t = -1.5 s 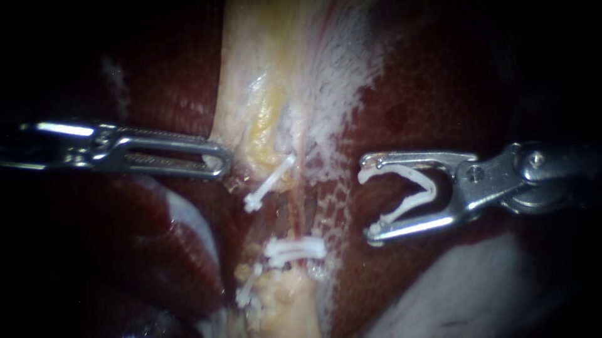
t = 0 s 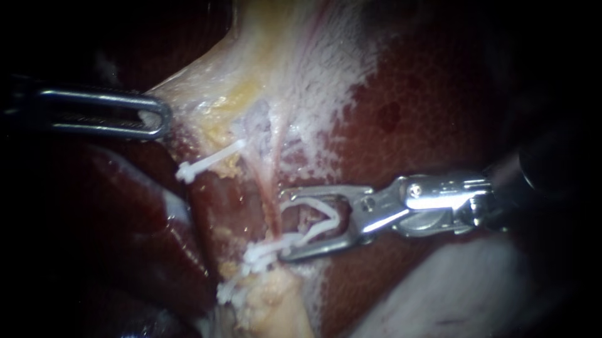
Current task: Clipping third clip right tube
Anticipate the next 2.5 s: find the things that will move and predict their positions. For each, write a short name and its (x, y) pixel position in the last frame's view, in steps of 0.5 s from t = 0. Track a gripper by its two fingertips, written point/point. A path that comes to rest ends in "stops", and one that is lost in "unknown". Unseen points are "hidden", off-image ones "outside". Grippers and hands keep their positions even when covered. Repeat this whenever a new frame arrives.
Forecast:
white surgical clip: (307, 221) (286, 226) (279, 225) stops
right gripper: (277, 195)/(280, 258) (258, 201)/(257, 265) (247, 202)/(247, 261) (245, 206)/(247, 253) (245, 214)/(245, 246) (245, 223)/(244, 238)

